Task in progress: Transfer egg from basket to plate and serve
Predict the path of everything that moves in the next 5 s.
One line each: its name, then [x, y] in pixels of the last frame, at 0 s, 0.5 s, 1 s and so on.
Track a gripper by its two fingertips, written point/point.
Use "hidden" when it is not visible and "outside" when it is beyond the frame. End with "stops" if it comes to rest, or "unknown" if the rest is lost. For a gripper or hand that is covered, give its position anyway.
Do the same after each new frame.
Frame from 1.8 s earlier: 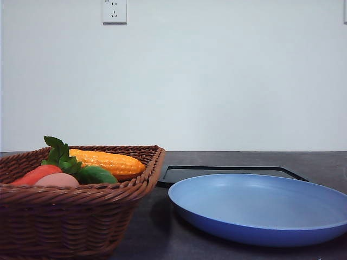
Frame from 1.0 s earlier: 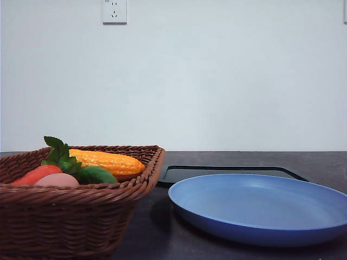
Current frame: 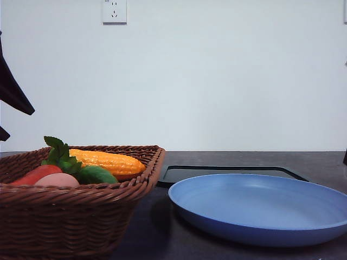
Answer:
brown egg: [56, 188] [56, 188] [56, 188] [56, 188] [56, 188] [56, 188] [53, 189] [101, 117] [183, 56] [217, 101] [224, 119]
blue plate: [262, 209] [262, 209] [273, 187] [284, 165] [291, 151] [291, 151] [291, 151] [288, 150] [273, 144] [260, 146] [255, 145]
robot's left gripper: [13, 133]/[31, 114] [13, 133]/[31, 114] [13, 134]/[34, 111] [43, 121]/[65, 96] [61, 141]/[89, 127] [59, 202]/[91, 197] [61, 213]/[76, 212] [79, 166]/[89, 164] [190, 37]/[200, 30] [234, 114]/[247, 110] [238, 121]/[252, 118]
robot's right gripper: [344, 164]/outside [322, 192]/[338, 202] [321, 206]/[321, 206] [335, 158]/[335, 158] outside outside outside outside [340, 134]/[340, 134] [330, 139]/[330, 139] [328, 139]/[328, 139]

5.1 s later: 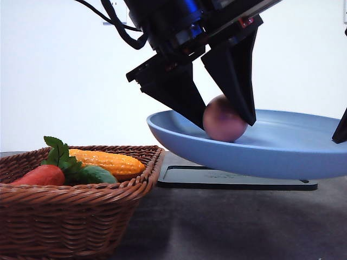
brown egg: [225, 119] [227, 120] [234, 135] [225, 124] [225, 145] [217, 158] [221, 164] stops
blue plate: [254, 144] [254, 144] [257, 153] [244, 133] [235, 147] [233, 161] [233, 168] stops
robot's left gripper: [239, 122]/[252, 119] [229, 126]/[264, 117] [228, 77]/[263, 60] outside outside outside outside outside [25, 19]/[25, 19] outside outside
robot's right gripper: [327, 138]/[327, 138] [327, 138]/[327, 138] [329, 148]/[329, 148] [297, 136]/[297, 136] [274, 146]/[274, 146] [271, 171]/[273, 173] [272, 166]/[281, 172] [294, 106]/[294, 106] [282, 62]/[282, 62] [272, 48]/[272, 48] [283, 118]/[283, 118]

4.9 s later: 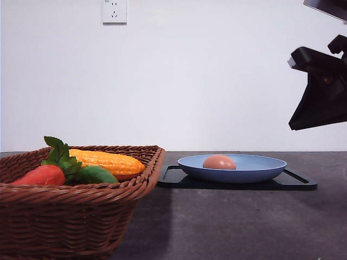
robot's right gripper: [283, 120]/[283, 120] [281, 112]/[281, 112] [281, 112]/[281, 112] [281, 112]/[281, 112] [281, 112]/[281, 112] [281, 112]/[281, 112] [281, 112]/[281, 112] [346, 76]/[346, 76] outside outside outside

